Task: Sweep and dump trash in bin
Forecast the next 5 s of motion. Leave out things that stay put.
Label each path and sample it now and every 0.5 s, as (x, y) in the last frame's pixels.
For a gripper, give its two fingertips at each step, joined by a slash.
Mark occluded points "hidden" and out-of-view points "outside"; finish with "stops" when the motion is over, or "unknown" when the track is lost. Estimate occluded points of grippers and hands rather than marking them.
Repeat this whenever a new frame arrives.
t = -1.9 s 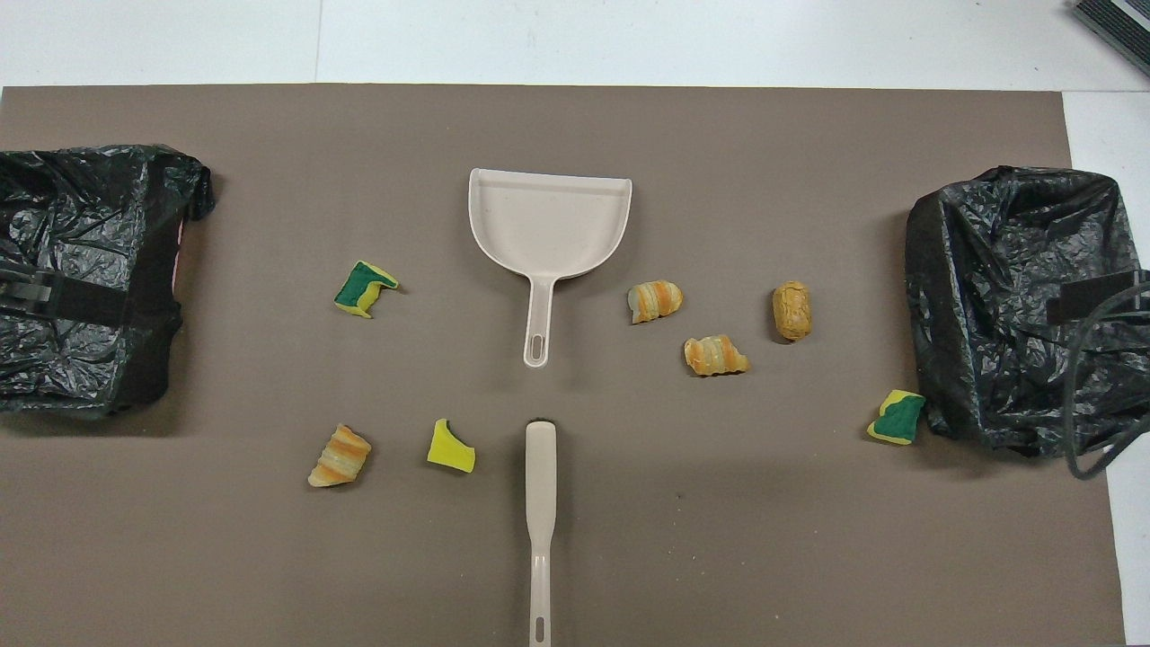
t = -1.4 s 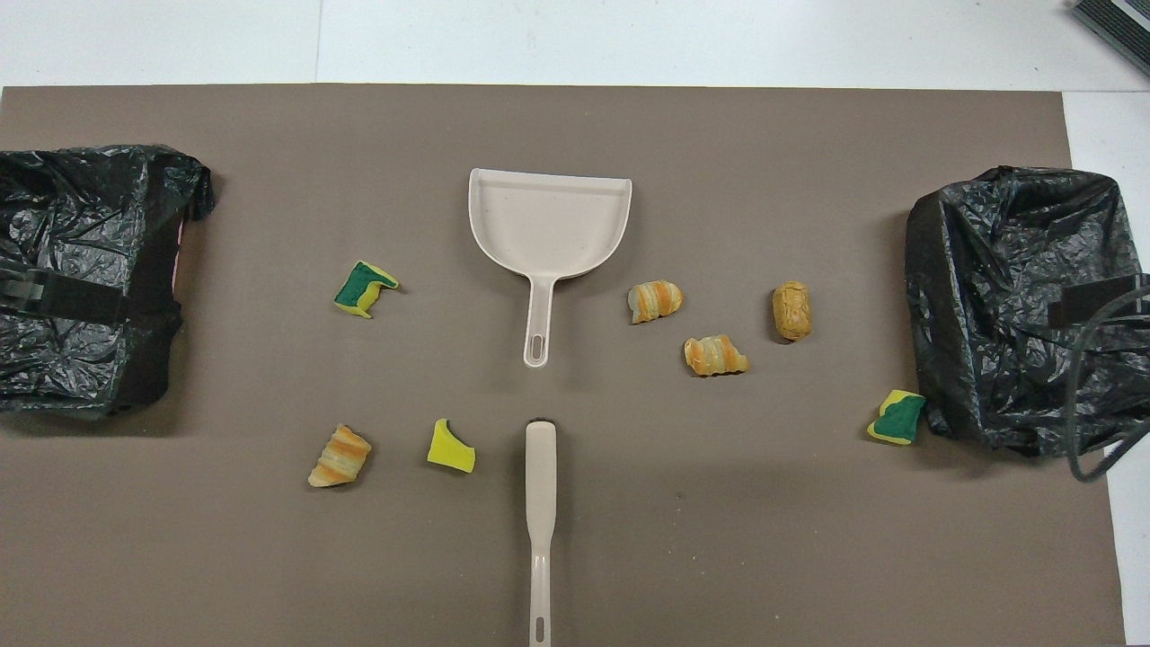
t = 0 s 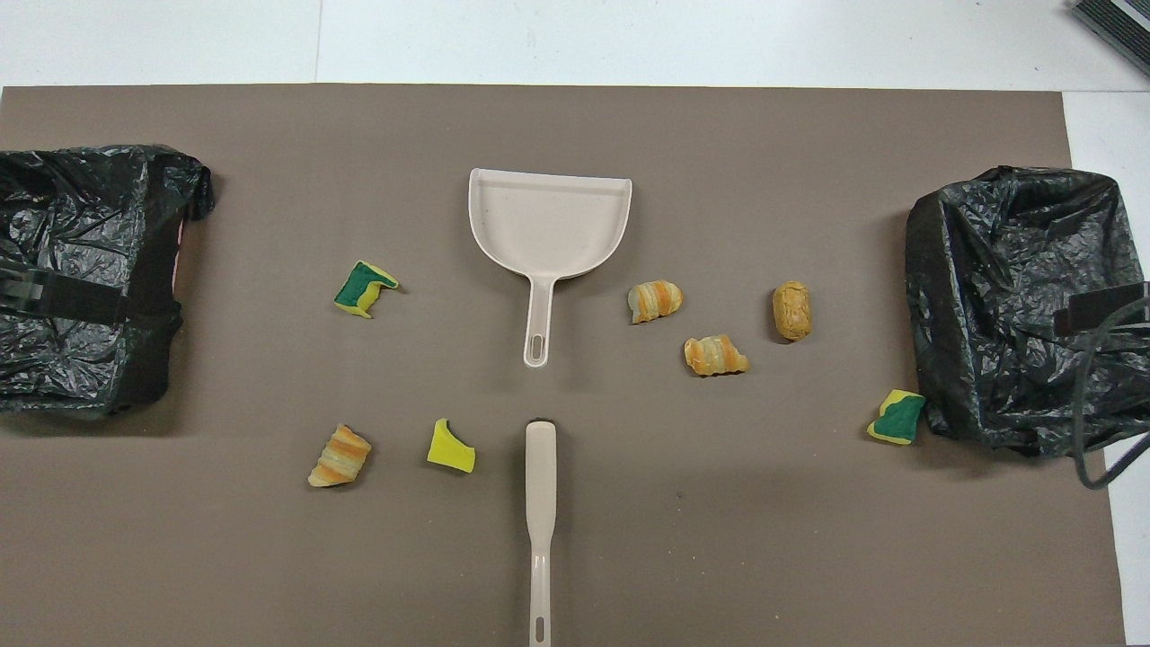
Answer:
beige hand brush: (541, 527) (541, 527) (541, 527) (541, 527) (541, 527) (541, 527) (539, 528) (523, 525) (472, 513) (399, 477) (312, 372)
robot's left gripper: (112, 306)/outside (142, 311)/(30, 289) (311, 362)/(210, 340) (450, 455)/(362, 439) (524, 520)/(445, 510) (557, 568)/(485, 561) (555, 586)/(492, 581) (535, 579)/(516, 578) (495, 580)/(476, 577) (379, 535)/(358, 529) (277, 424)/(257, 416)
robot's right gripper: outside/(1066, 321) outside/(1066, 324) outside/(1054, 332) (1122, 340)/(1021, 338) (986, 305)/(895, 316) (831, 291)/(751, 306) (706, 304)/(632, 305) (602, 310)/(539, 303) (559, 317)/(516, 313) (553, 310)/(531, 308) (582, 302)/(561, 310)

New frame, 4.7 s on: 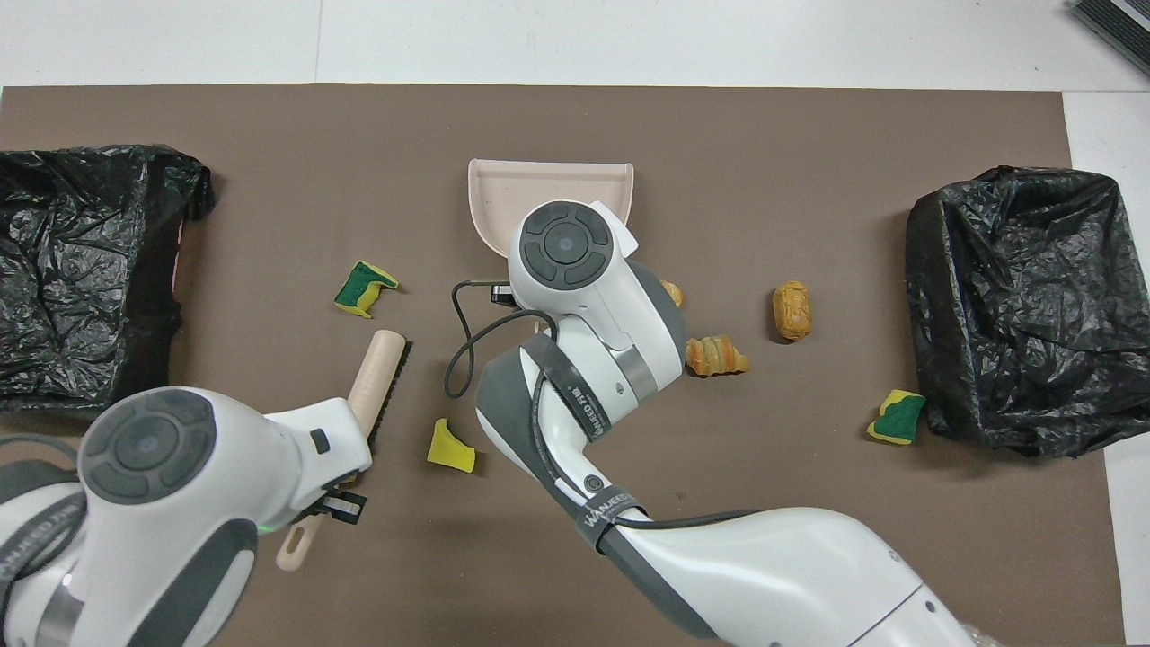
beige dustpan: (550, 230) (558, 247) (591, 301) (614, 354) (612, 382) (600, 401) (597, 407) (590, 414) (567, 424) (558, 428) (556, 422)
beige hand brush: (347, 440) (279, 307) (281, 279) (293, 290) (307, 336) (322, 395) (301, 429) (254, 485) (304, 480) (401, 485) (475, 485)
green and yellow notched sponge: (365, 289) (365, 289) (365, 289) (365, 289) (385, 327) (413, 378) (419, 388) (419, 388) (419, 388) (453, 382) (505, 361)
yellow sponge piece: (449, 448) (449, 448) (449, 448) (449, 448) (449, 448) (449, 448) (449, 448) (449, 448) (449, 448) (492, 458) (553, 452)
striped pastry wedge: hidden (340, 457) (340, 457) (340, 457) (340, 457) (340, 457) (340, 457) (340, 457) (352, 452) (435, 450) (513, 460)
robot's left gripper: (325, 493)/(304, 486) (253, 360)/(233, 352) (248, 300)/(232, 289) (255, 337)/(241, 325) (311, 412)/(298, 399) (298, 454)/(280, 444) (272, 498)/(249, 498) (255, 541)/(233, 546) (320, 524)/(299, 531) (427, 529)/(407, 531) (500, 535)/(480, 534)
robot's right gripper: (561, 302)/(539, 301) (628, 302)/(610, 316) (705, 334)/(697, 356) (709, 362)/(707, 386) (691, 382)/(690, 405) (687, 377)/(691, 399) (684, 380)/(688, 402) (675, 384)/(679, 406) (654, 396)/(657, 418) (648, 398)/(651, 420) (643, 395)/(645, 417)

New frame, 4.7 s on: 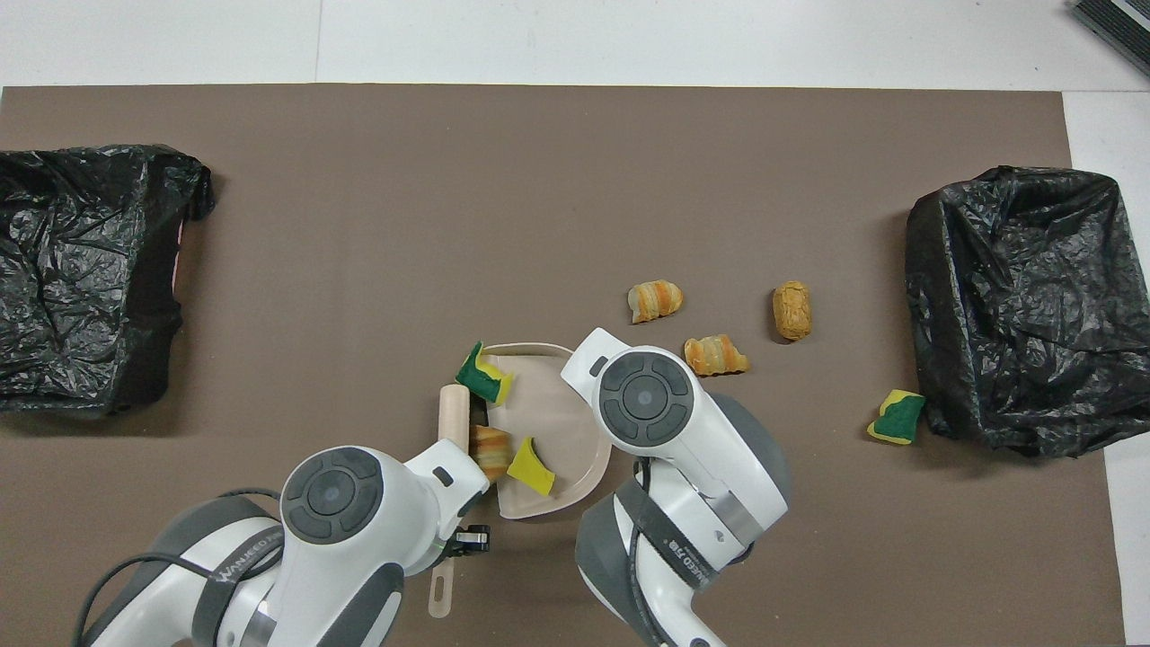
beige dustpan: (557, 428) (559, 414) (598, 382) (713, 315) (863, 269) (1002, 262) (1063, 275) (1125, 288) (1141, 288) (1144, 264) (1137, 294)
beige hand brush: (449, 492) (491, 479) (465, 478) (490, 545) (510, 585) (520, 587) stops
green and yellow notched sponge: (483, 376) (524, 349) (553, 335) (674, 263) (829, 215) (975, 210) (1047, 222) (1120, 234) (1146, 248) hidden (1067, 295)
yellow sponge piece: (530, 467) (573, 437) (612, 409) (725, 348) (871, 307) (983, 297) hidden hidden (1141, 331) (1143, 338) (1108, 352)
striped pastry wedge: (489, 455) (535, 461) (570, 432) (673, 365) (811, 316) (948, 307) (1021, 320) (1095, 333) (1043, 359) stops
robot's left gripper: (475, 546)/(456, 546) (492, 529)/(472, 528) (468, 533)/(447, 534) (489, 607)/(467, 608) outside outside outside (541, 536)/(470, 536) (460, 391)/(385, 383) (309, 317)/(215, 305) (177, 296)/(65, 282)
robot's right gripper: (644, 396)/(647, 418) (650, 387)/(652, 409) (704, 354)/(707, 376) (813, 308)/(813, 333) (976, 270)/(972, 296) outside outside outside outside outside outside

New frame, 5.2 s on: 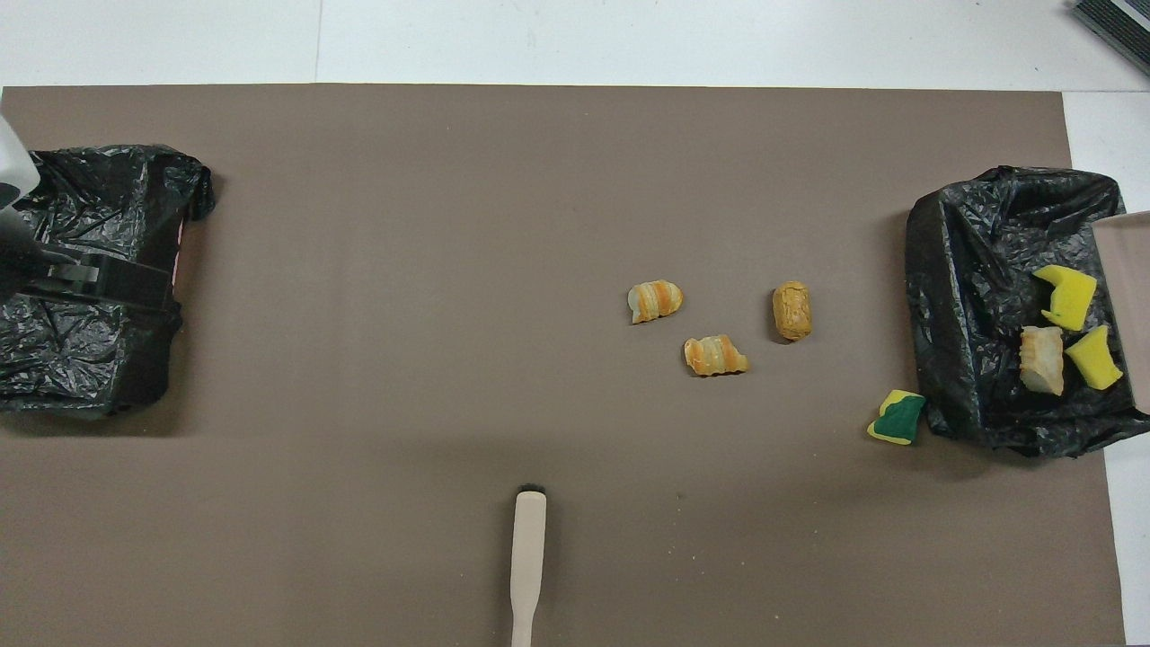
beige dustpan: (1134, 306) (1072, 302) (985, 282) (877, 261) (742, 264) (625, 276) (572, 291) (560, 292) (548, 293) stops
robot's left gripper: (158, 293)/(45, 279) (154, 294)/(41, 280) (146, 296)/(32, 283) (144, 302)/(31, 289) (123, 302)/(7, 292) (127, 307)/(13, 297) (110, 306)/outside stops
robot's right gripper: outside outside (1120, 315)/(1108, 341) (983, 326)/(963, 346) (818, 353)/(795, 366) (659, 368)/(636, 373) (566, 377)/(544, 377) (569, 366)/(516, 367) (596, 398)/(521, 401) (575, 526)/(498, 526) (573, 615)/(497, 615)

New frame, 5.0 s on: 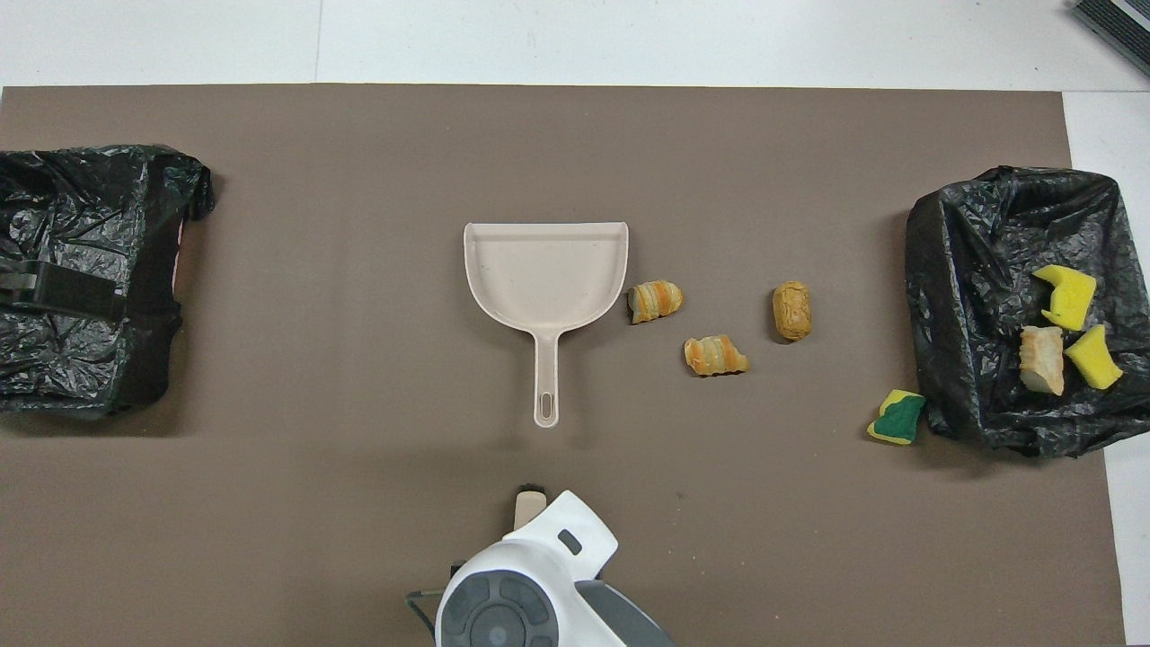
beige hand brush: (526, 580) (526, 580) (530, 581) (534, 582) (580, 570) (715, 481) (789, 491) (850, 525) (911, 559) (879, 530) (843, 495)
green and yellow sponge chunk: (897, 417) (897, 417) (897, 417) (897, 417) (897, 417) (897, 417) (897, 417) (897, 417) (897, 417) (883, 408) (871, 398)
robot's left gripper: (108, 306)/outside (108, 306)/outside (108, 306)/outside (108, 306)/outside (108, 306)/outside (108, 307)/outside (107, 312)/outside (105, 313)/outside (111, 313)/outside (164, 304)/(52, 296) (371, 305)/(277, 299)
robot's right gripper: (573, 611)/(497, 612) outside/(493, 645) outside outside outside/(561, 644) (707, 540)/(686, 533) (832, 510)/(811, 501) (879, 554)/(857, 544) (908, 592)/(887, 581) (886, 581)/(865, 571) (825, 533)/(804, 527)

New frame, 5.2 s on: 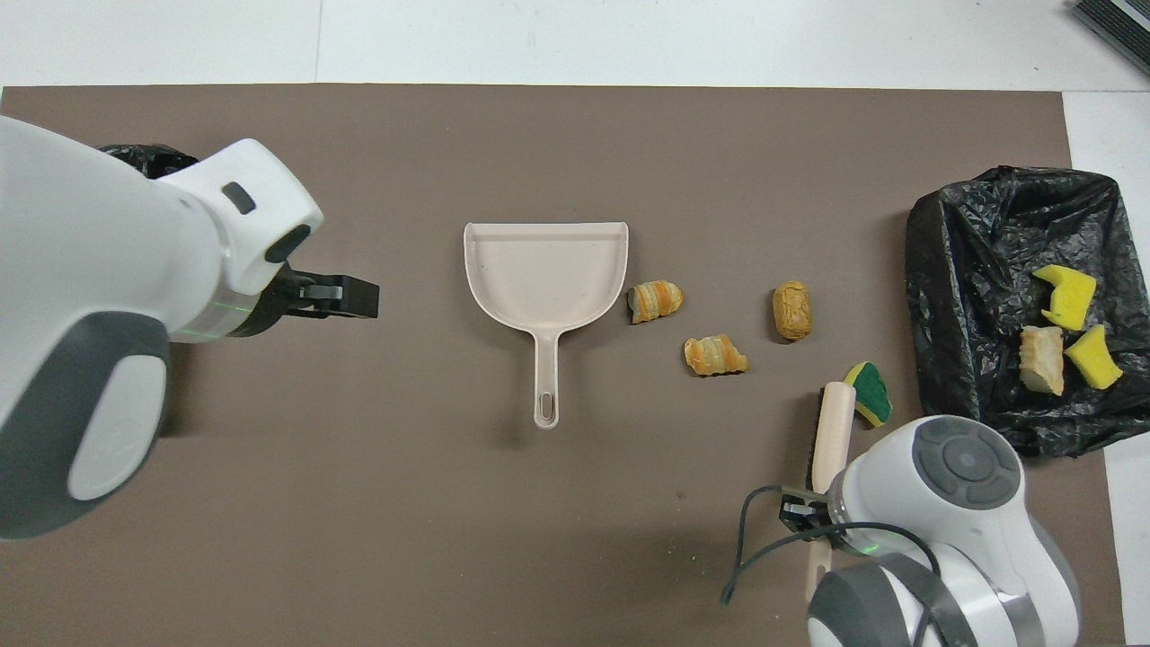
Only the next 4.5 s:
beige dustpan: (546, 293) (546, 293) (546, 293) (546, 293) (546, 293) (546, 293) (544, 284) (528, 272) (504, 281) (490, 309)
beige hand brush: (828, 482) (887, 465) (896, 455) (831, 431) (772, 406) (792, 368) (831, 341) (814, 339) (816, 325) (823, 315)
small striped croissant piece: (654, 300) (654, 300) (654, 300) (654, 300) (654, 300) (654, 300) (670, 306) (686, 313) stops
striped croissant: (715, 356) (715, 356) (715, 356) (701, 354) (673, 349) (658, 347) stops
golden bread roll: (791, 309) (791, 309) (791, 309) (783, 304) (772, 296) (770, 297) (769, 300) (763, 300) (764, 299) (776, 299)
green and yellow sponge chunk: (866, 394) (864, 392) (852, 384) (794, 364) (730, 345) (743, 319) (774, 295) (757, 294) (755, 281) (758, 258)
robot's left gripper: (401, 318)/(311, 311) (519, 339)/(440, 335) (567, 361)/(496, 356) (569, 369)/(500, 364) (593, 388)/(531, 379) (578, 375)/(530, 370) (558, 371)/(532, 367) (522, 351)/(499, 345) (435, 348)/(418, 331) (389, 360)/(380, 337)
robot's right gripper: (822, 524)/(801, 519) (907, 519)/(884, 513) (912, 513)/(891, 508) (834, 472)/(814, 470) (765, 458)/(745, 458) (810, 422)/(788, 423) (867, 398)/(845, 401) (838, 406)/(817, 410) (862, 369)/(843, 374) (850, 357)/(833, 364)

